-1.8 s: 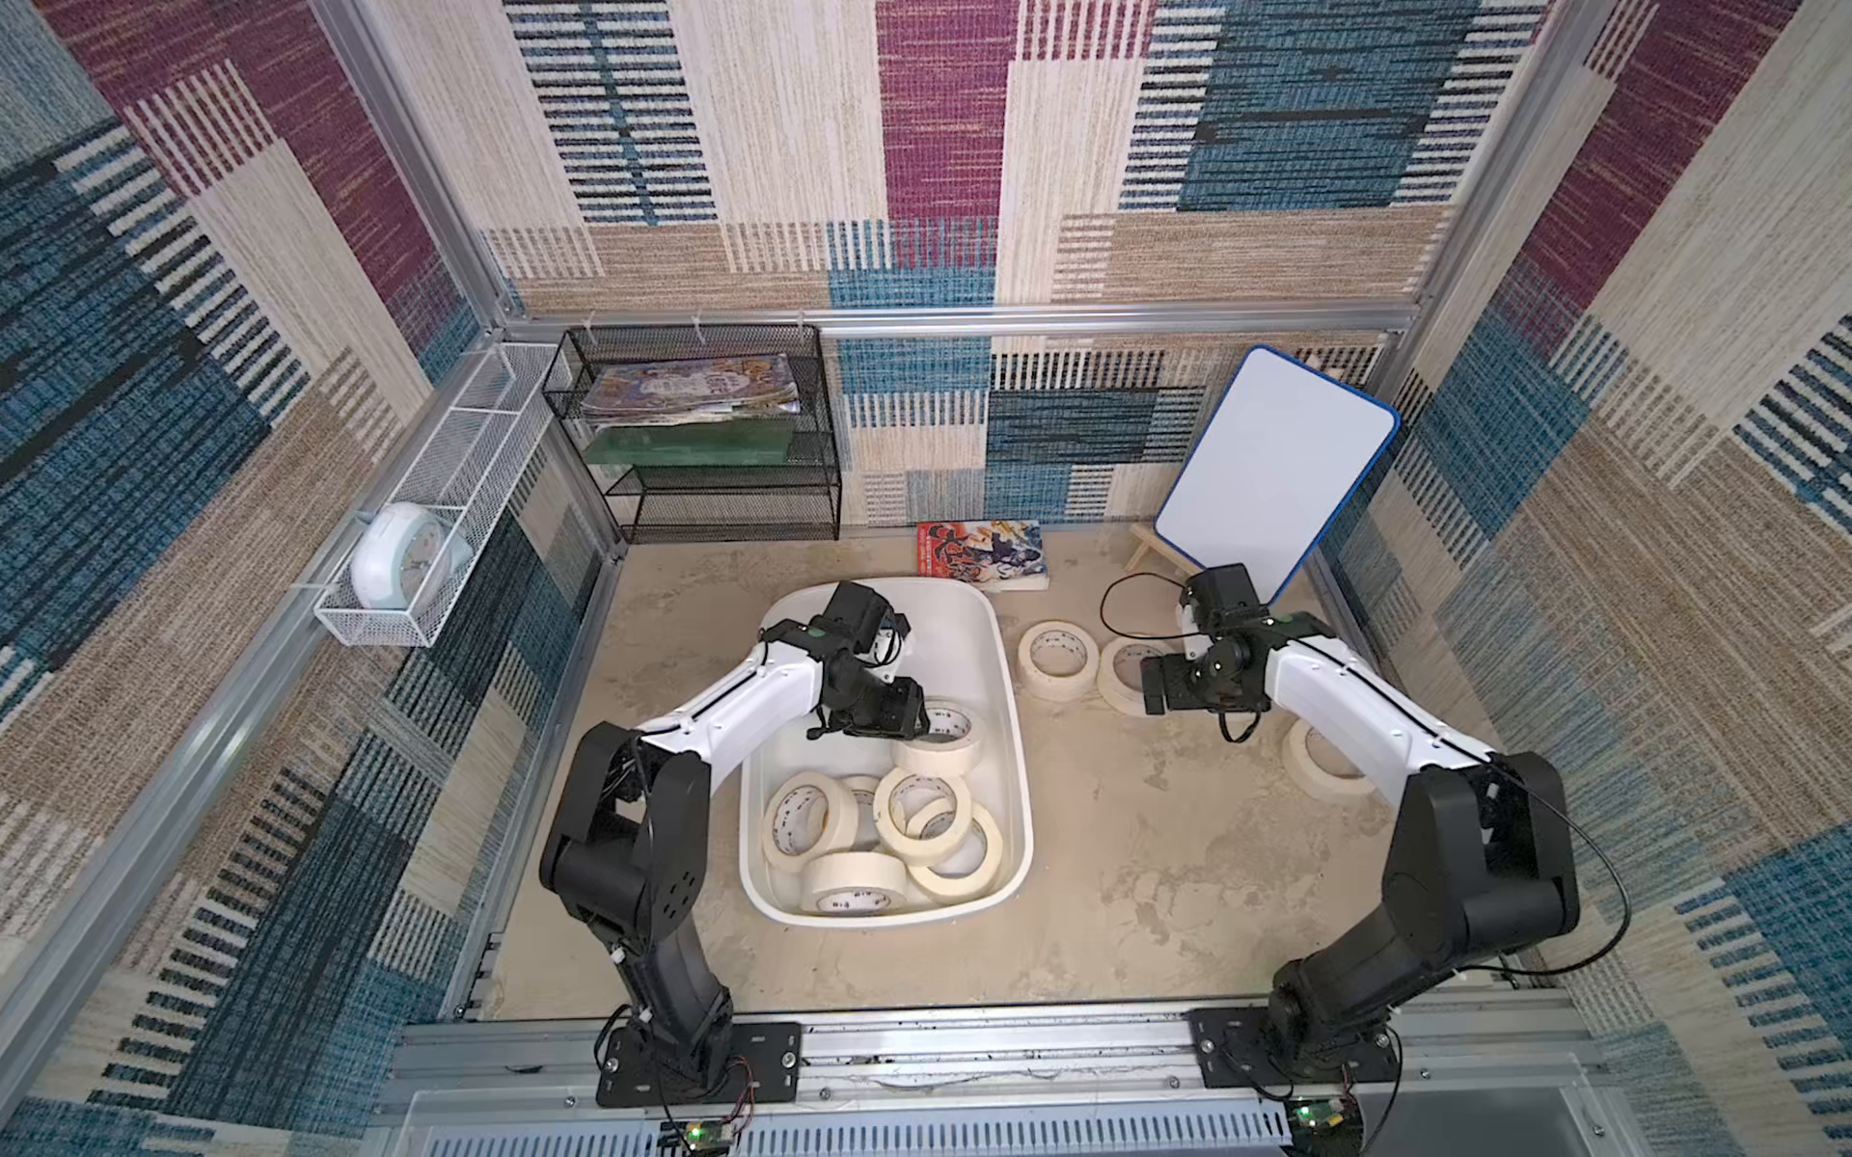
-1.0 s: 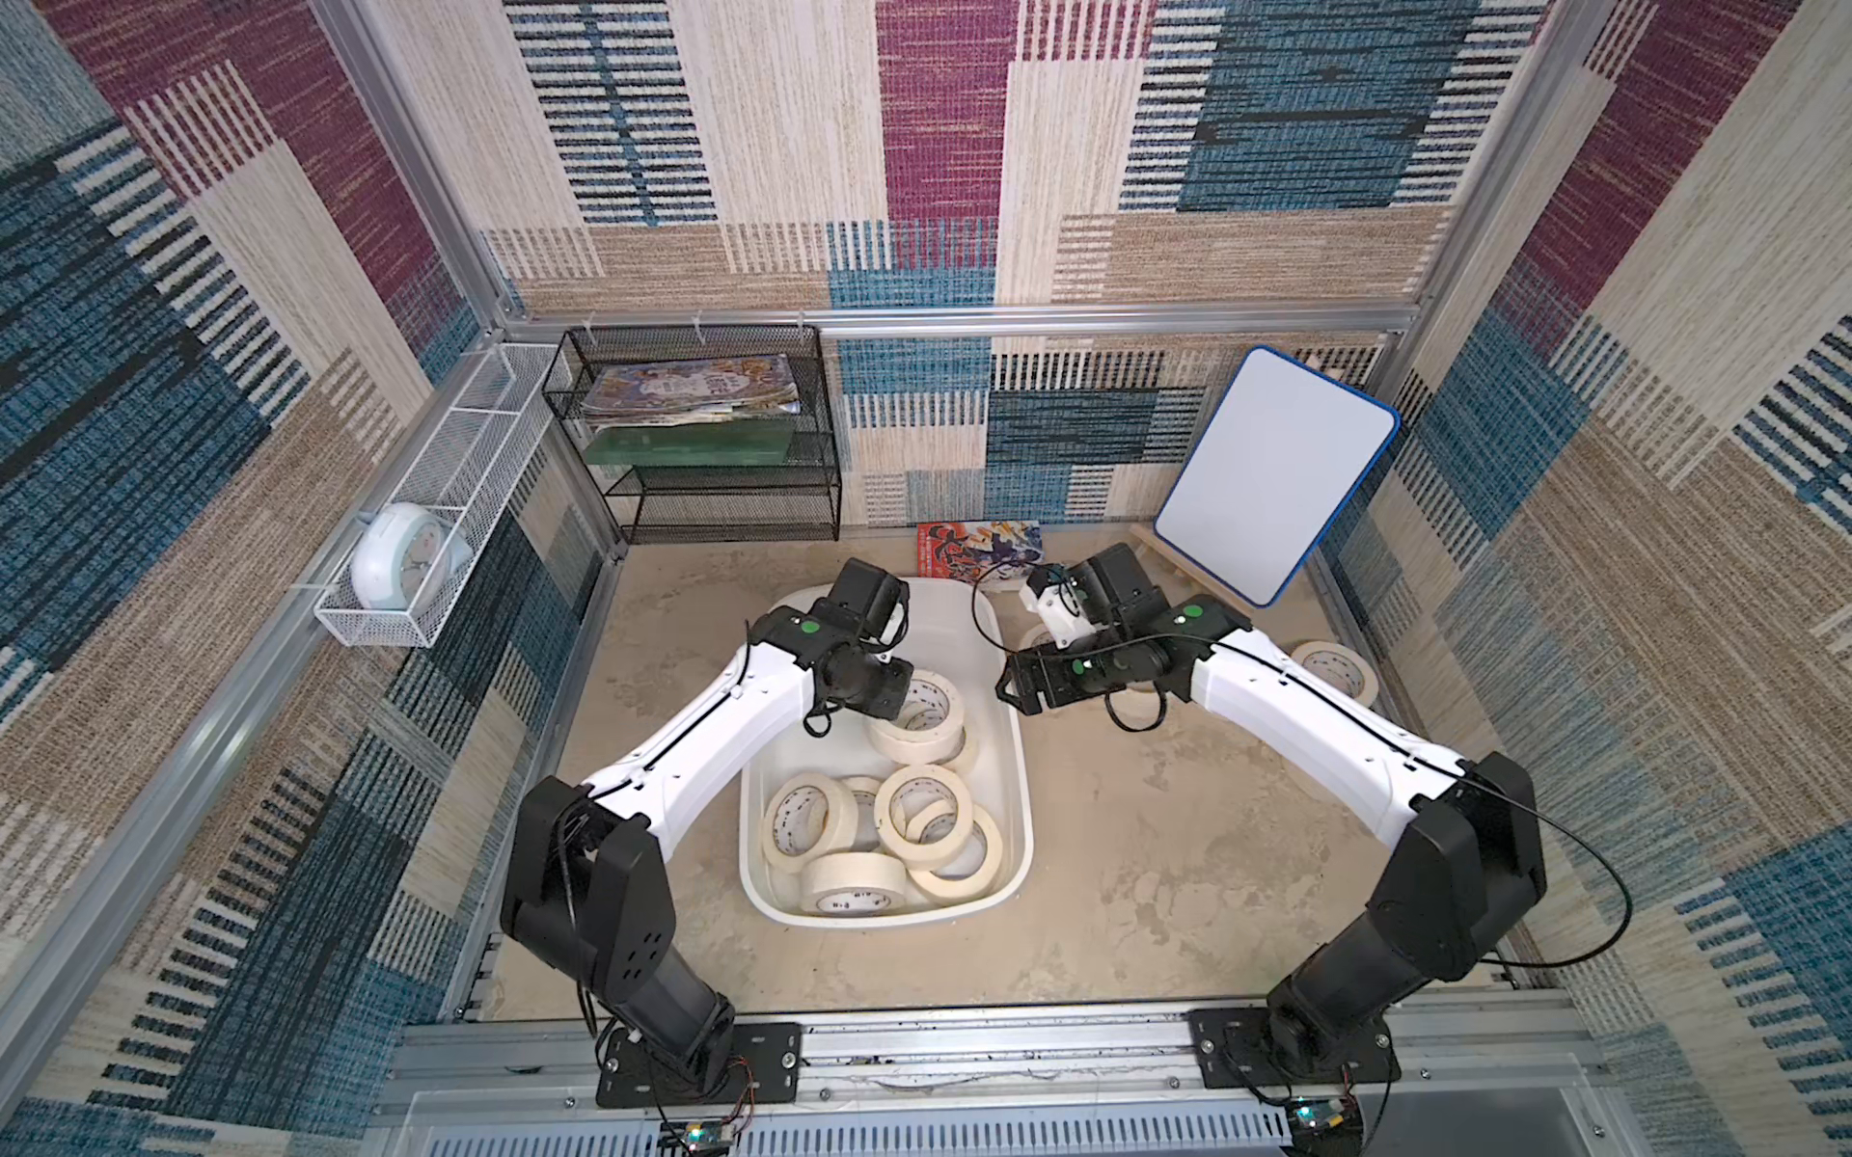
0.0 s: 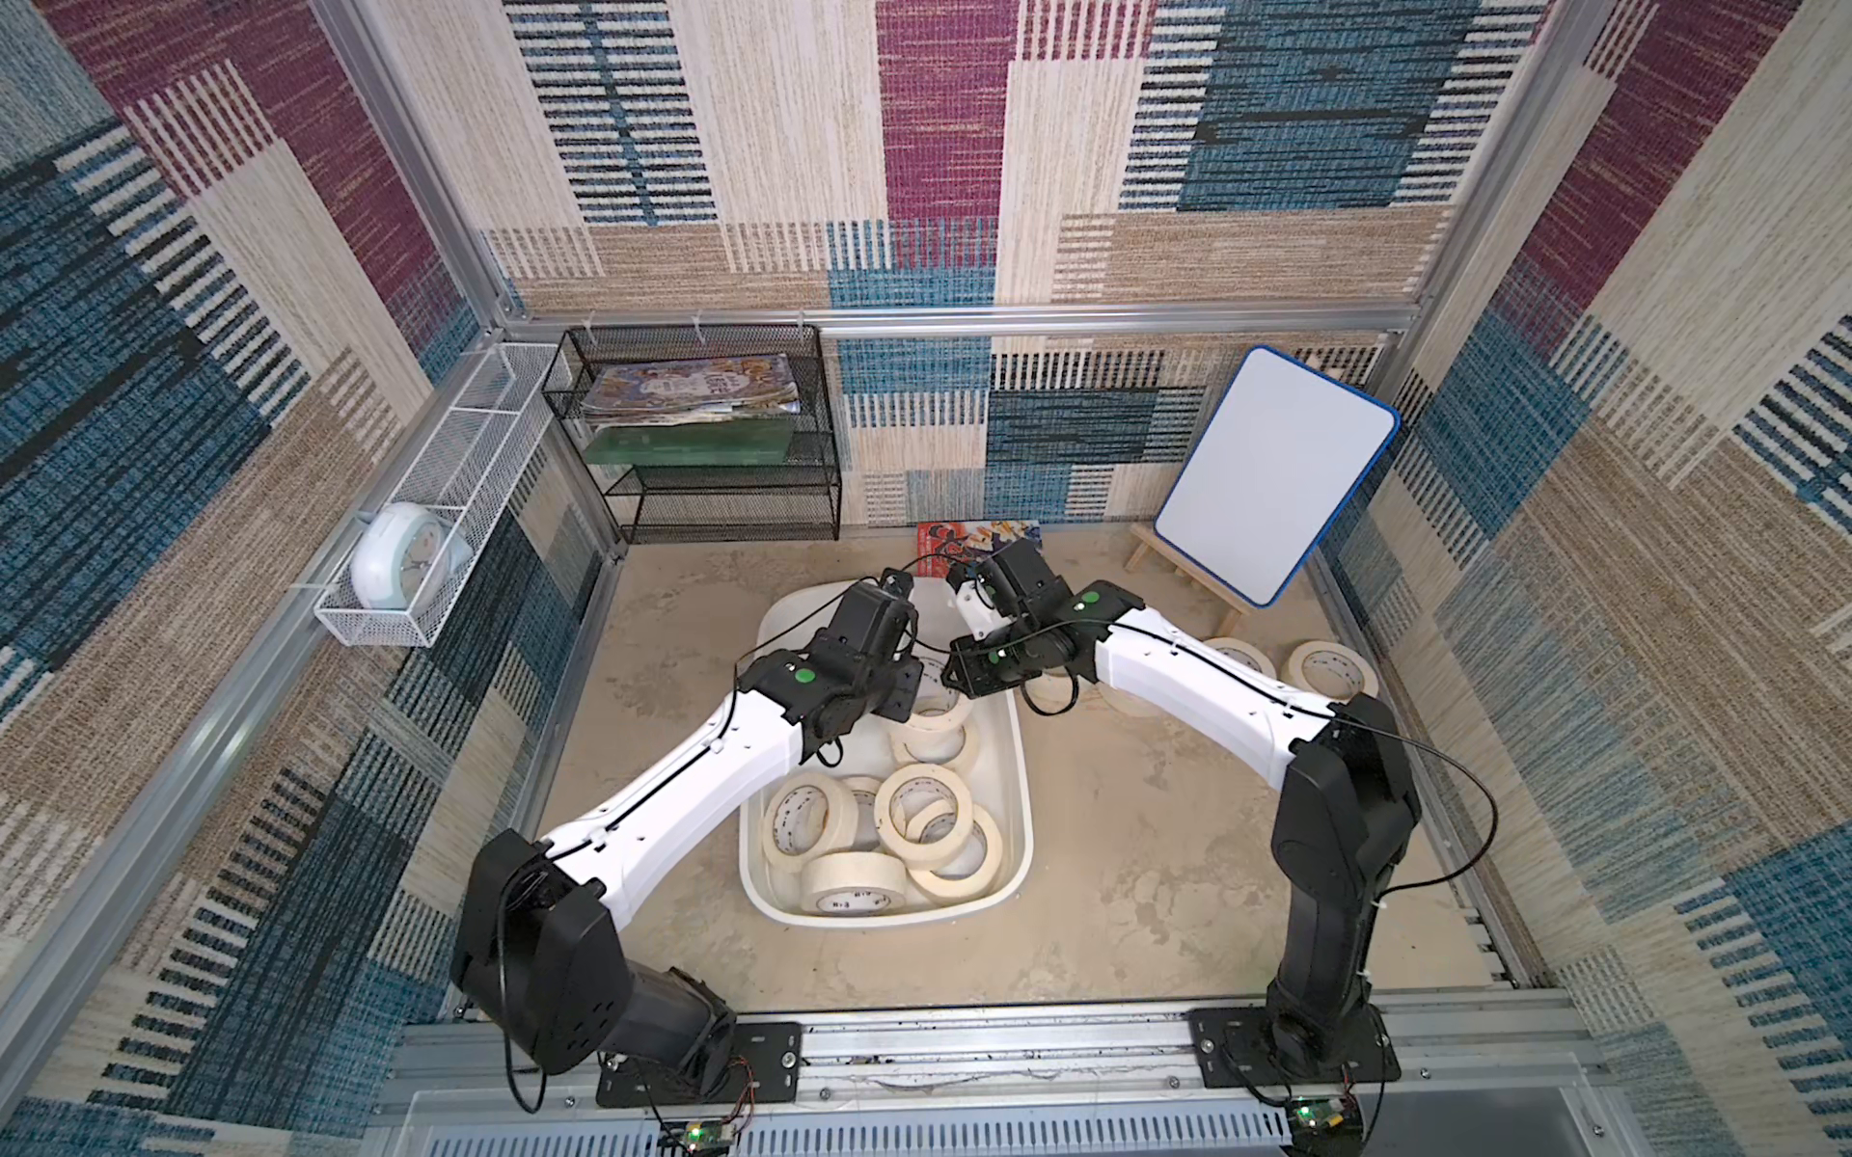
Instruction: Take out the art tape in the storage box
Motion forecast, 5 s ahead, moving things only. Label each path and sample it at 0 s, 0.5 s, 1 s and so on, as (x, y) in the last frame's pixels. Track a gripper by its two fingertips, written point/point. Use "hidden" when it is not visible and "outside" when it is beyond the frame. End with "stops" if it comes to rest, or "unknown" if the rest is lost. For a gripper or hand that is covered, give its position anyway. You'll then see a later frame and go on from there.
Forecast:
cream masking tape roll: (932, 694) (1045, 692) (1164, 732) (1231, 761) (1246, 761) stops
cream masking tape roll: (935, 735) (935, 735) (935, 735) (935, 735) (935, 735) (935, 735) (934, 733) (930, 703) (924, 690) (923, 691) (942, 659)
robot's left gripper: (879, 666)/(908, 674) (842, 651)/(913, 671) (881, 680)/(938, 693) (895, 697)/(948, 710) (889, 699)/(942, 710) (886, 718)/(938, 728) (872, 731)/(913, 736) (890, 697)/(909, 699) (885, 675)/(901, 677) (880, 678)/(898, 679) (865, 666)/(925, 672)
robot's right gripper: (946, 679)/(959, 676) (1026, 648)/(1040, 646) (1204, 729)/(1221, 732) (1270, 780)/(1287, 788) (1269, 762)/(1308, 781) (1198, 700)/(1251, 717) (1090, 696)/(1142, 696) (1008, 687)/(1043, 678) (952, 671)/(988, 660) (953, 674)/(957, 673) (957, 654)/(969, 650)

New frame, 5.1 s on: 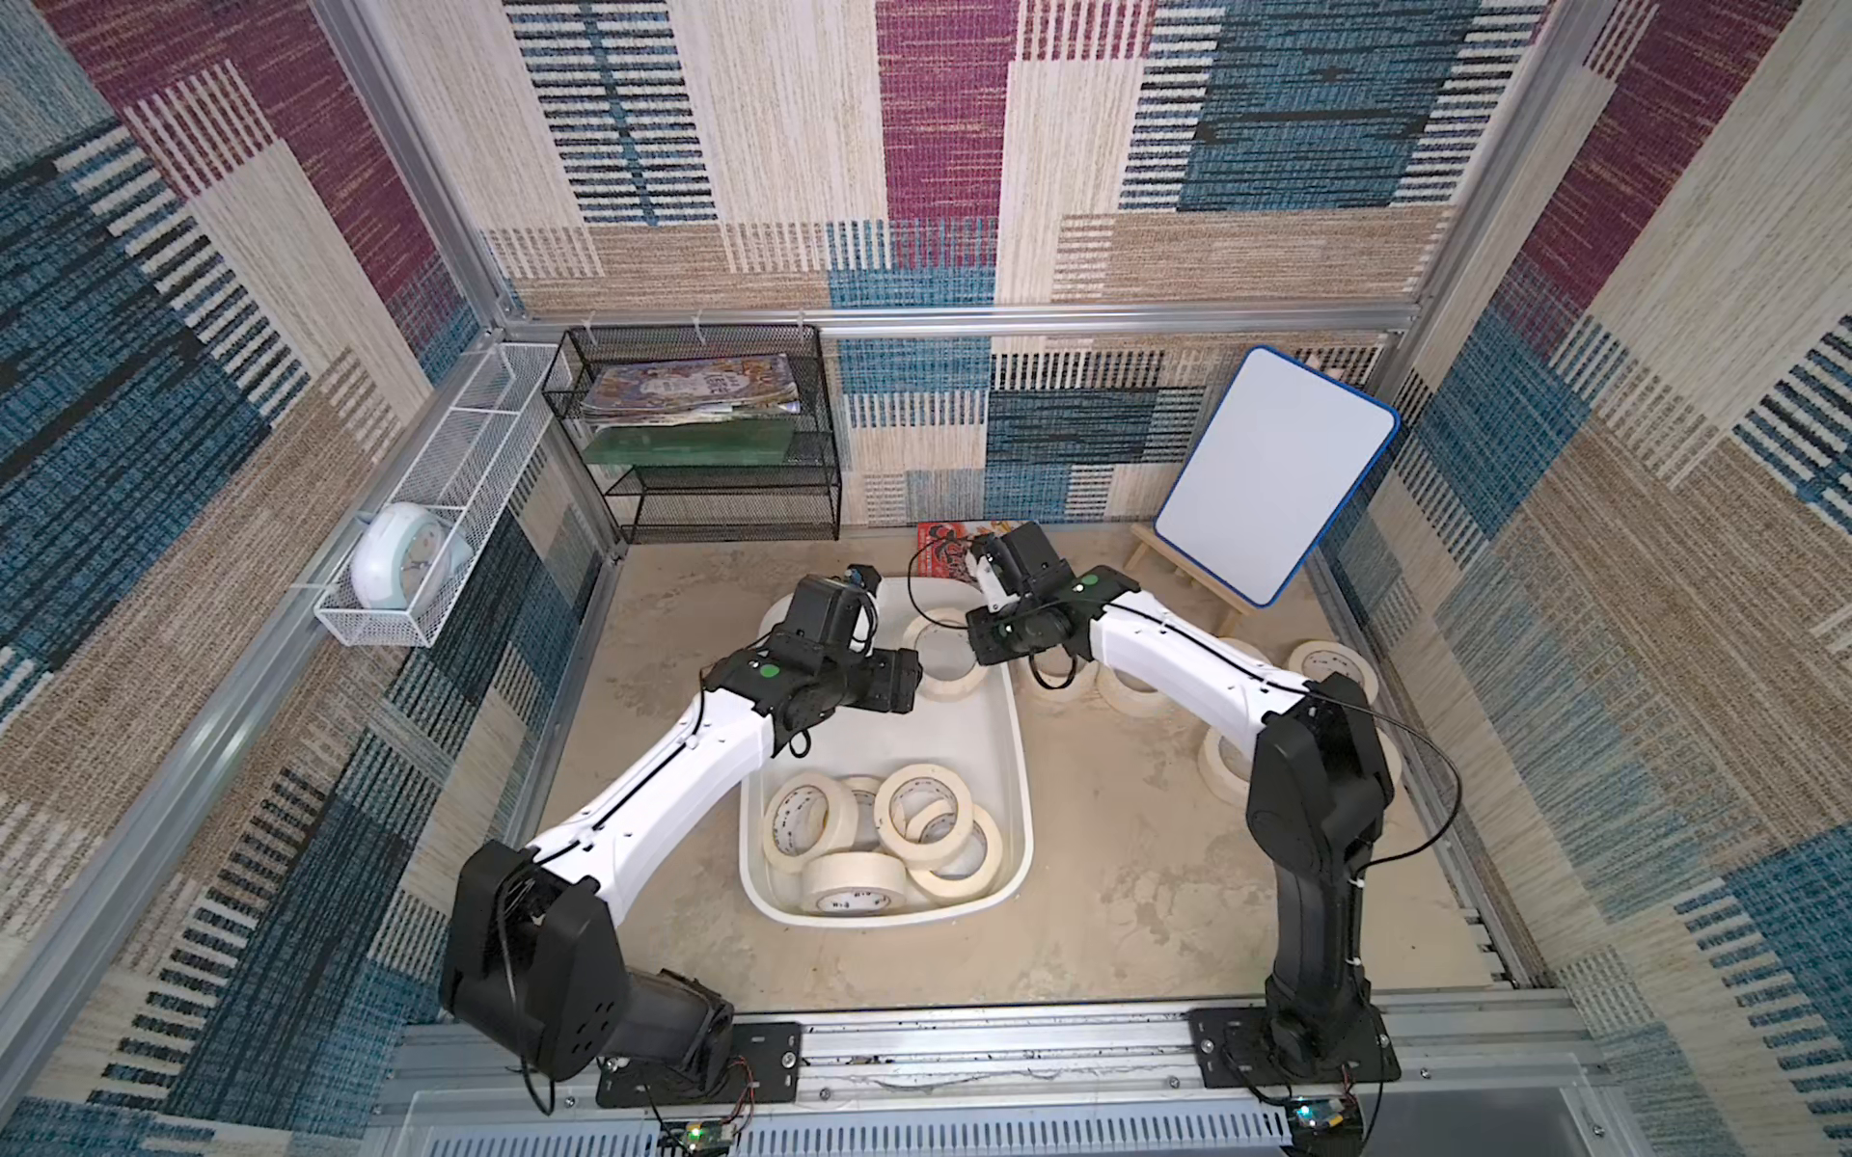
cream masking tape roll: (946, 651) (1067, 710) (1144, 760) stops
cream masking tape roll: (923, 810) (923, 810) (923, 810) (923, 810) (923, 810) (923, 810) (924, 791) (926, 744) (923, 725) (923, 707) (980, 663)
robot's left gripper: (859, 666)/(920, 675) (868, 728)/(923, 741) (878, 750)/(930, 762) (870, 758)/(924, 770) (872, 761)/(926, 773) (879, 775)/(921, 786) (891, 785)/(905, 788) (889, 730)/(903, 734) (884, 704)/(899, 708) (866, 699)/(902, 709) (795, 720)/(859, 729)
robot's right gripper: (973, 641)/(985, 638) (1133, 673)/(1147, 672) (1175, 765)/(1189, 767) (1180, 756)/(1195, 759) (1156, 694)/(1206, 701) (1133, 688)/(1183, 691) (1115, 682)/(1164, 681) (976, 677)/(1021, 663) (925, 695)/(961, 681) (939, 693)/(953, 687) (1008, 636)/(1024, 632)

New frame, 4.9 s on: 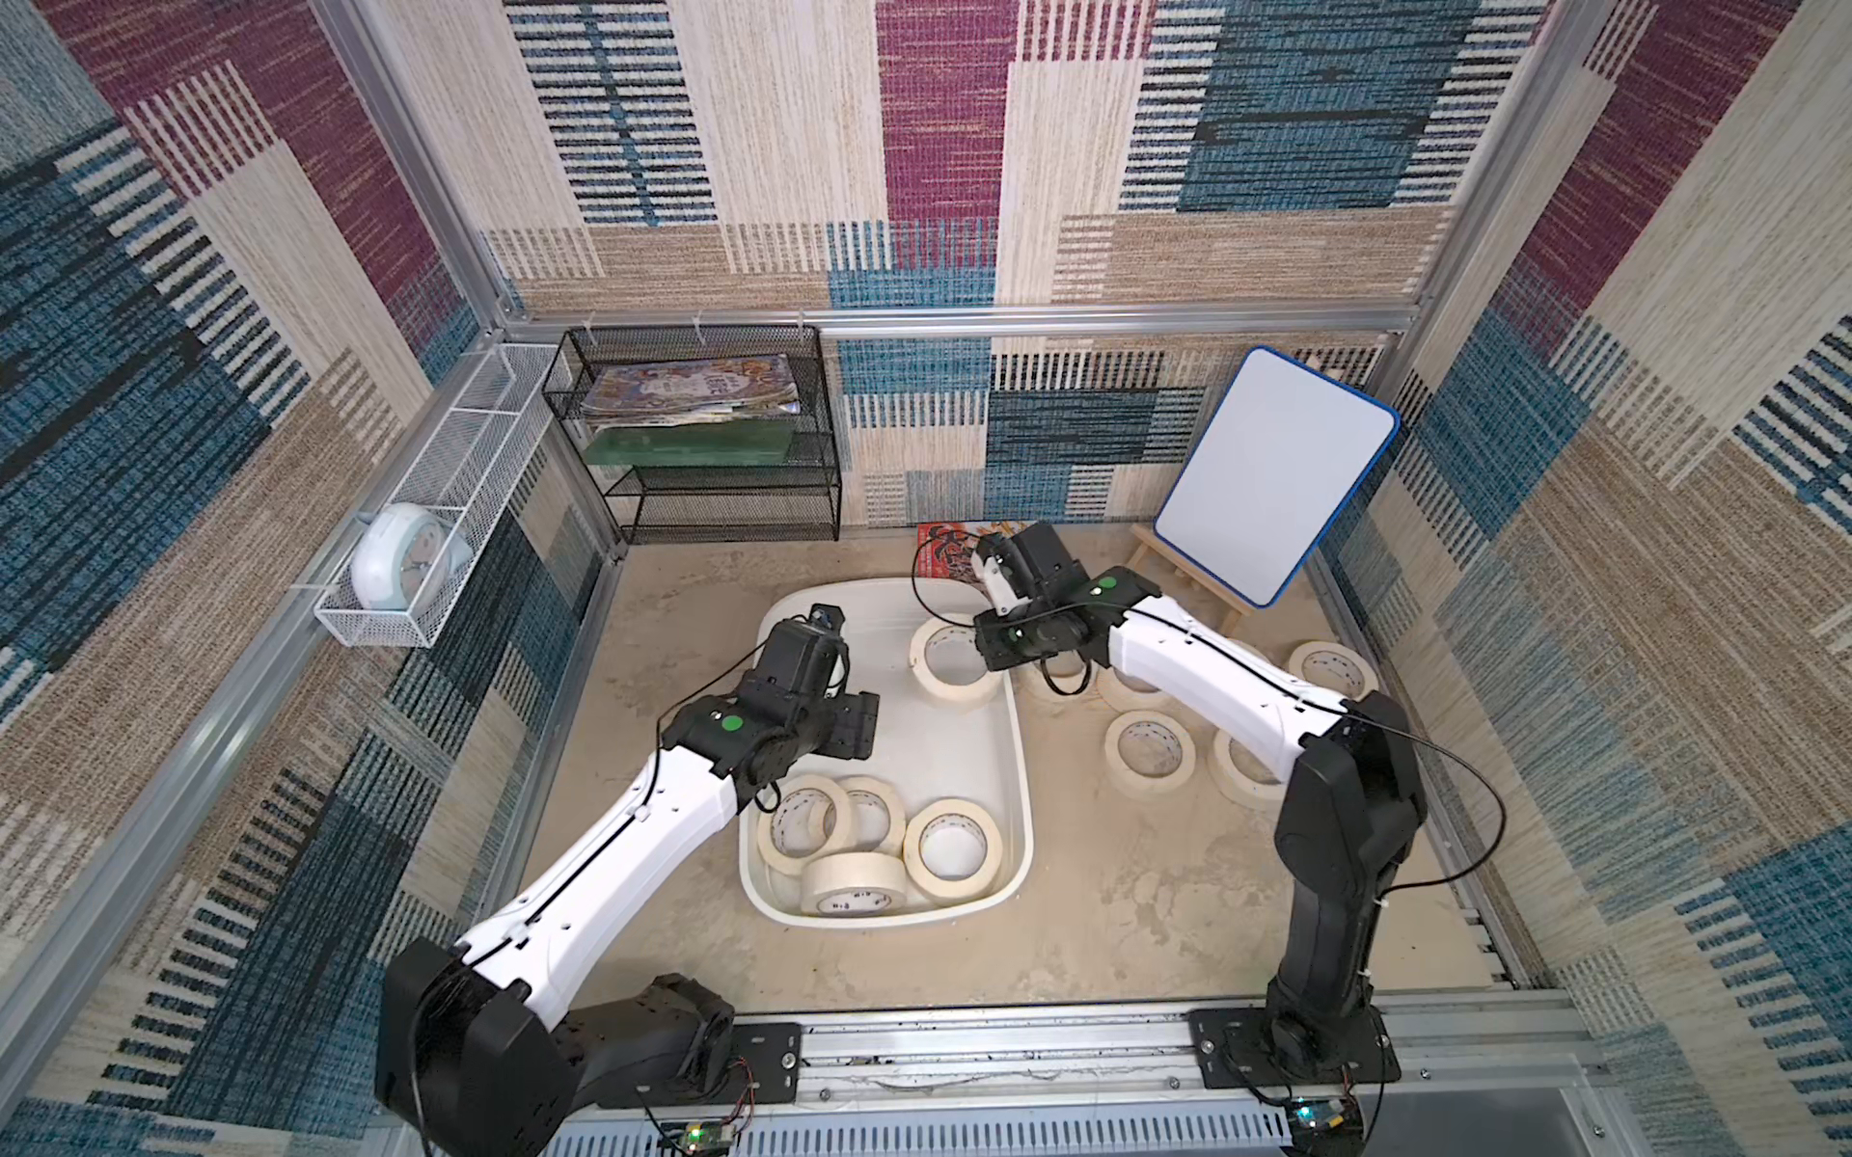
cream masking tape roll: (958, 657) (1070, 690) (1082, 717) (1069, 730) (1056, 743) stops
cream masking tape roll: (805, 824) (805, 824) (805, 824) (805, 824) (805, 824) (805, 824) (824, 788) (864, 739) (890, 710) stops
robot's left gripper: (807, 703)/(871, 714) (786, 783)/(840, 784) (795, 795)/(842, 795) (797, 798)/(845, 797) (797, 800)/(843, 799) (806, 818)/(852, 815) (844, 806)/(860, 805) (887, 712)/(901, 713) (901, 686)/(951, 691) (818, 714)/(868, 714) (851, 704)/(866, 703)
robot's right gripper: (978, 645)/(993, 641) (1140, 673)/(1158, 673) (1100, 706)/(1116, 704) (1077, 725)/(1091, 723) (1066, 719)/(1104, 713) (1070, 692)/(1110, 685) (1074, 694)/(1114, 687) (1076, 690)/(1115, 683) (1082, 686)/(1122, 679) (1037, 689)/(1077, 678) (956, 697)/(995, 680)

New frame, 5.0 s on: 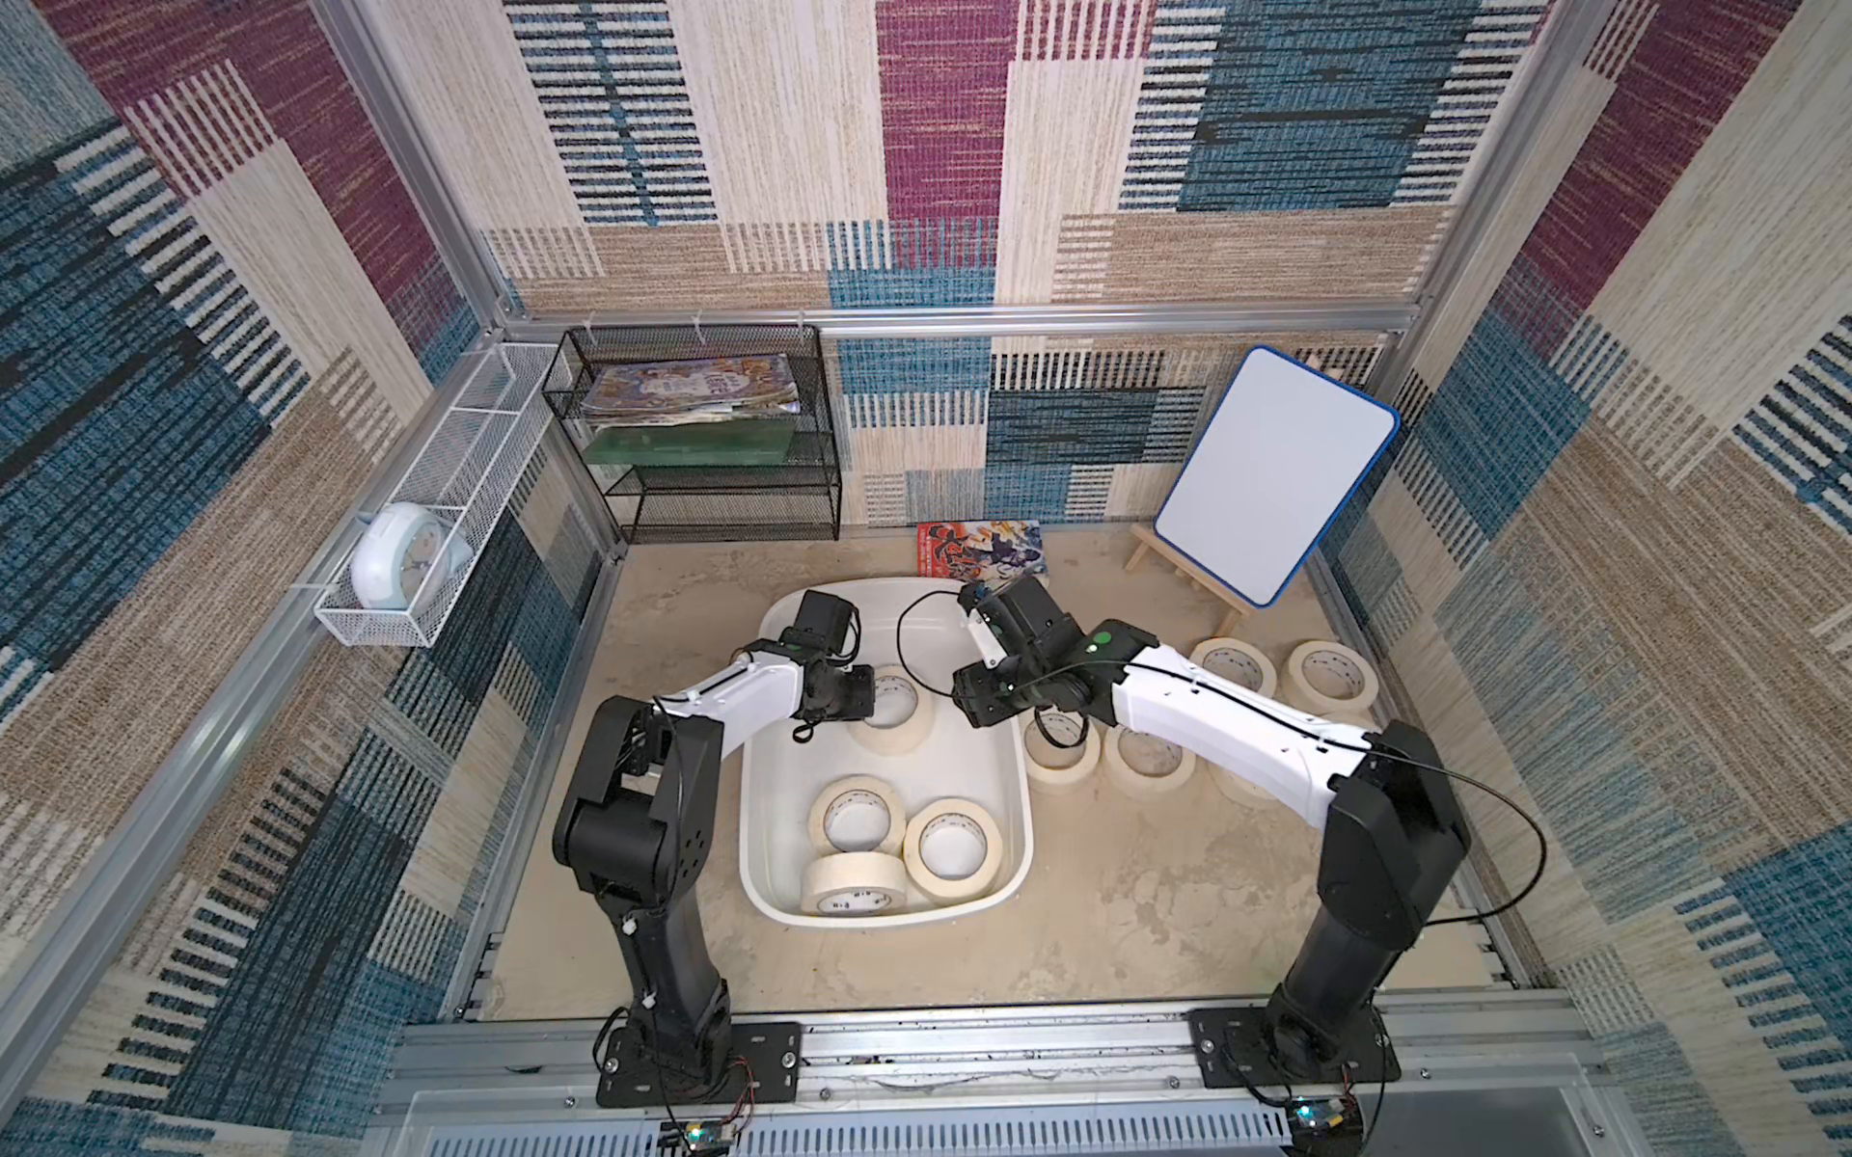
cream masking tape roll: (891, 712) (906, 694) (915, 697) (1010, 749) (1105, 801) (1091, 845) (1076, 844) stops
cream masking tape roll: (857, 819) (857, 819) (857, 819) (857, 819) (857, 819) (857, 819) (857, 819) (857, 819) (857, 819) (869, 793) (887, 749)
robot's left gripper: (851, 704)/(866, 703) (864, 684)/(877, 684) (843, 686)/(897, 688) (805, 693)/(868, 694) (822, 707)/(878, 709) (821, 749)/(867, 752) (809, 801)/(858, 801) (810, 812)/(860, 812) (799, 826)/(849, 828) (823, 811)/(835, 812) (852, 722)/(867, 724)
robot's right gripper: (956, 697)/(995, 680) (911, 680)/(952, 663) (935, 676)/(948, 671) (1029, 668)/(1045, 664) (1140, 792)/(1158, 790) (1125, 854)/(1142, 853) (1097, 831)/(1113, 829) (1087, 793)/(1129, 789) (1085, 757)/(1128, 749) (1068, 755)/(1108, 744) (941, 711)/(981, 694)

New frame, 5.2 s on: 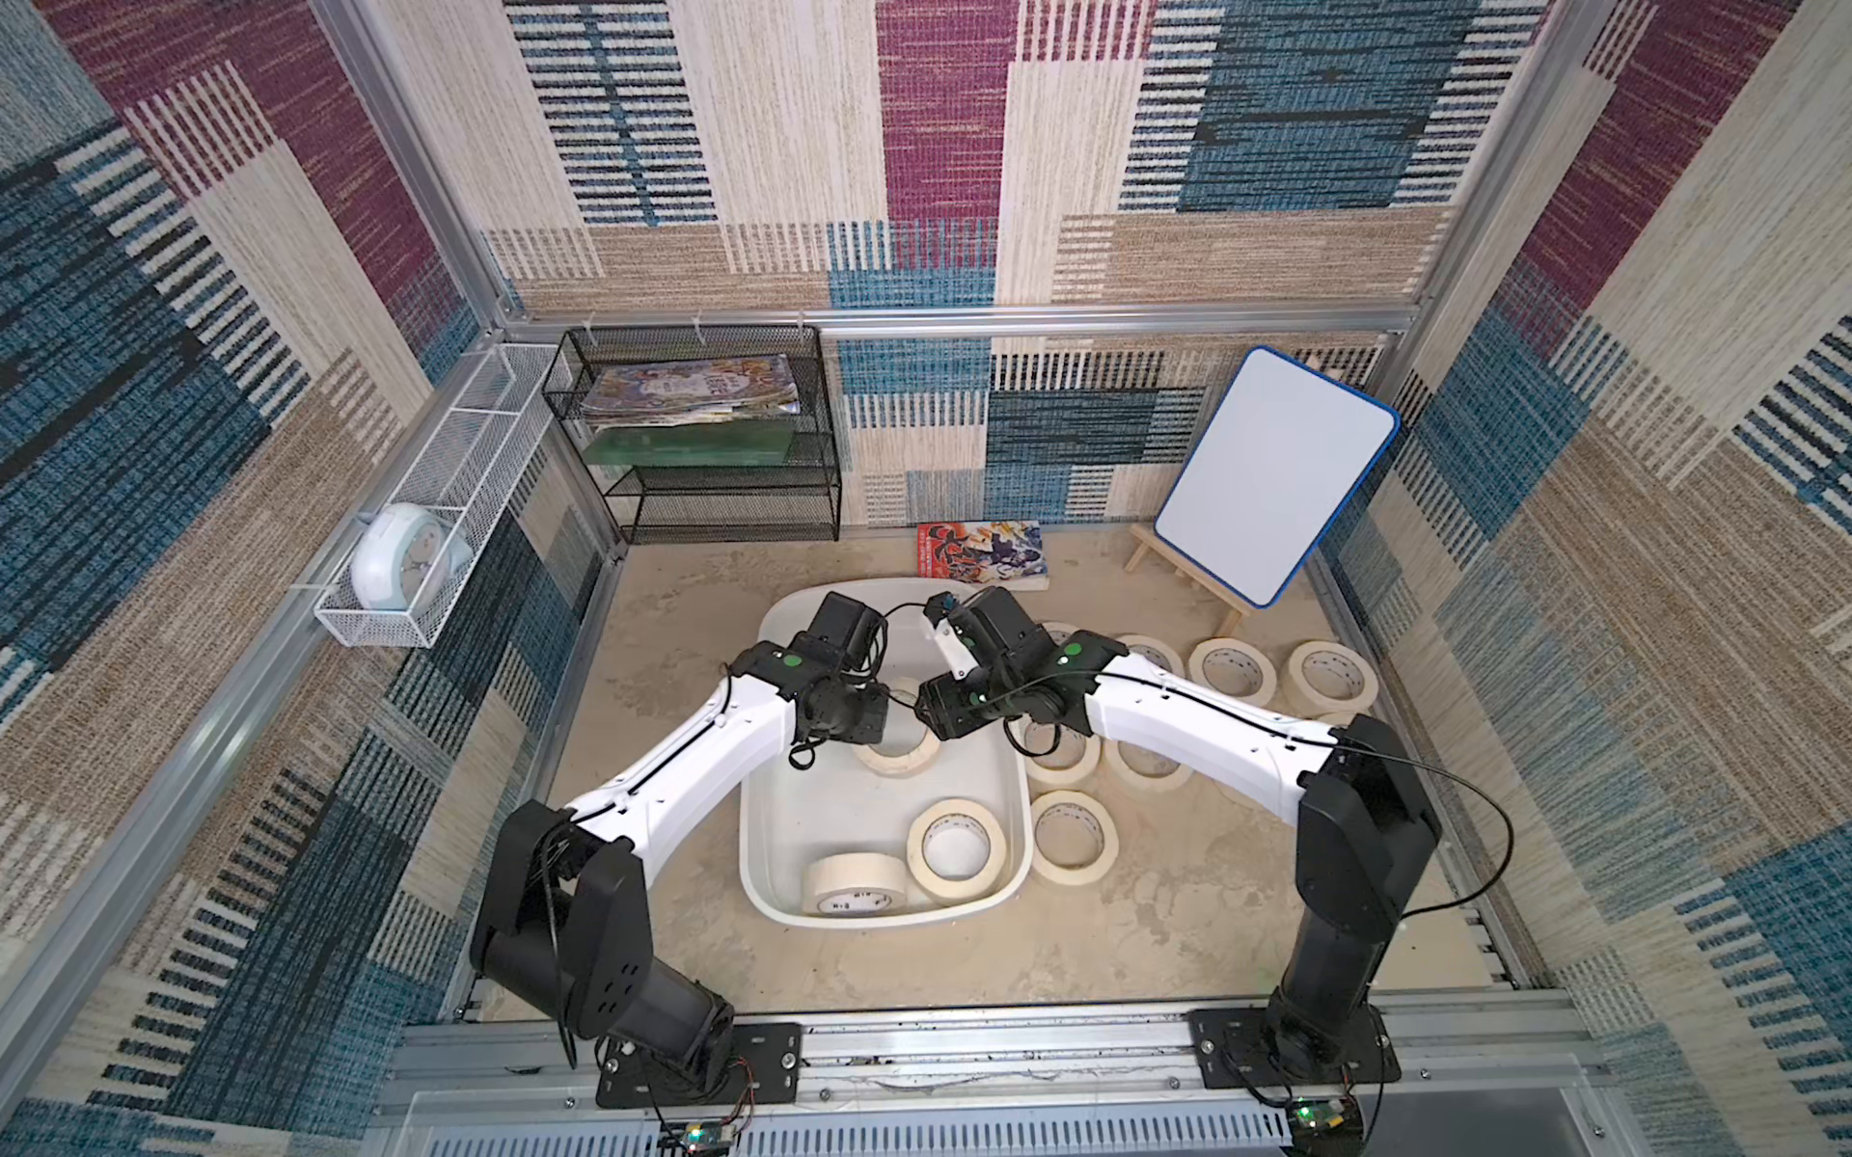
cream masking tape roll: (894, 732) (885, 735) (994, 776) (1103, 817) (1186, 850) (1172, 845) stops
cream masking tape roll: (958, 848) (958, 848) (958, 848) (958, 848) (958, 848) (958, 848) (958, 848) (958, 848) (958, 816) (958, 764) (963, 744)
robot's left gripper: (854, 718)/(869, 720) (844, 721)/(861, 723) (816, 712)/(879, 720) (837, 729)/(896, 737) (851, 722)/(908, 733) (848, 728)/(904, 738) (857, 733)/(911, 745) (895, 805)/(943, 831) (913, 808)/(941, 825) (921, 741)/(930, 747) (924, 714)/(935, 720)
robot's right gripper: (916, 713)/(954, 696) (915, 706)/(925, 701) (976, 684)/(988, 680) (1176, 758)/(1192, 758) (1229, 855)/(1246, 857) (1208, 849)/(1224, 852) (1186, 799)/(1226, 806) (1112, 707)/(1174, 705) (1078, 703)/(1150, 697) (1015, 716)/(1076, 704) (976, 728)/(1016, 720)

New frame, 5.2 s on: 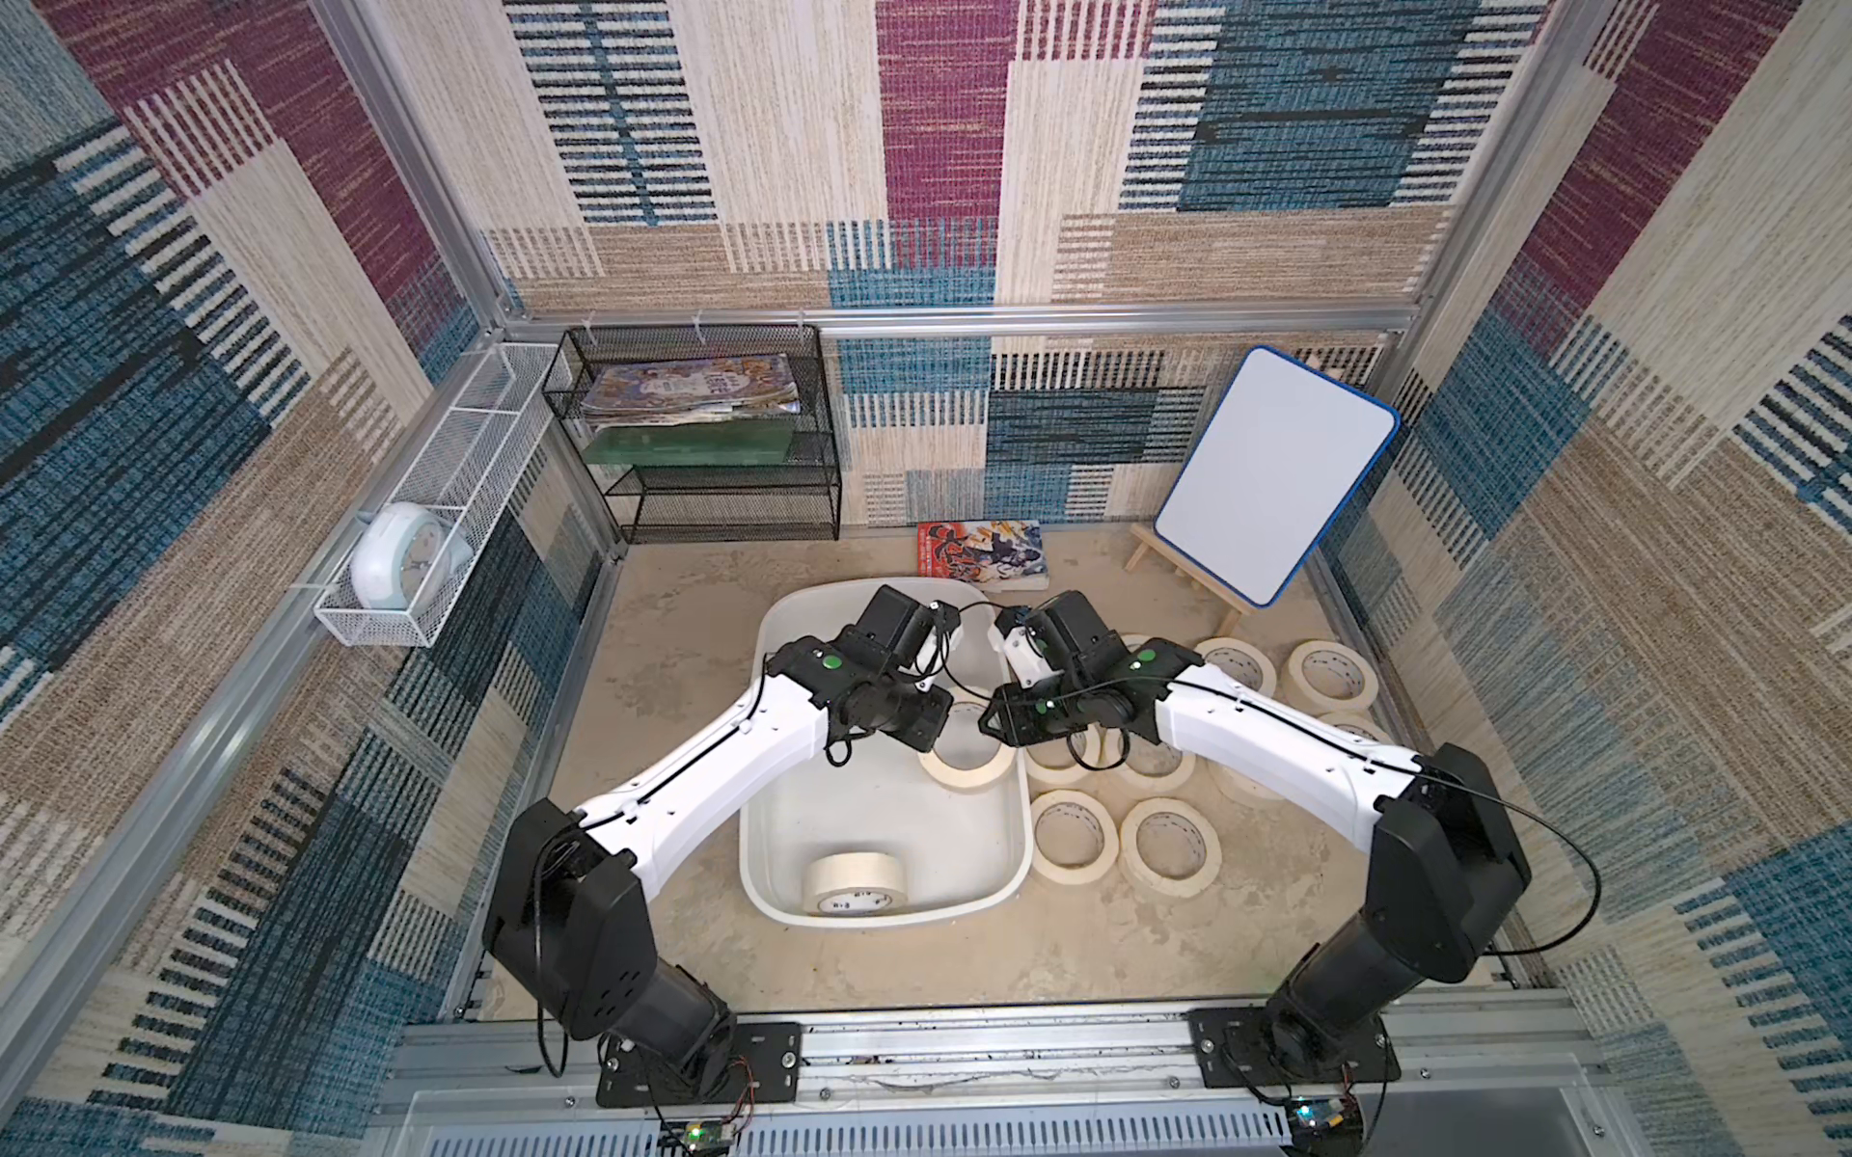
cream masking tape roll: (967, 743) (993, 736) (1133, 761) (1227, 808) (1286, 848) (1297, 855) stops
robot's left gripper: (928, 714)/(939, 719) (913, 692)/(955, 710) (882, 680)/(938, 700) (914, 661)/(964, 677) (910, 667)/(958, 680) (904, 668)/(950, 678) (903, 666)/(951, 676) (868, 704)/(924, 719) (833, 827)/(900, 846) (834, 902)/(902, 920) (838, 819)/(901, 823)
robot's right gripper: (984, 725)/(1001, 721) (1002, 717)/(1017, 714) (1162, 750)/(1181, 752) (1287, 866)/(1309, 875) (1326, 865)/(1348, 874) (1318, 841)/(1343, 851) (1284, 786)/(1340, 810) (1106, 695)/(1185, 693) (1047, 664)/(1120, 649) stops

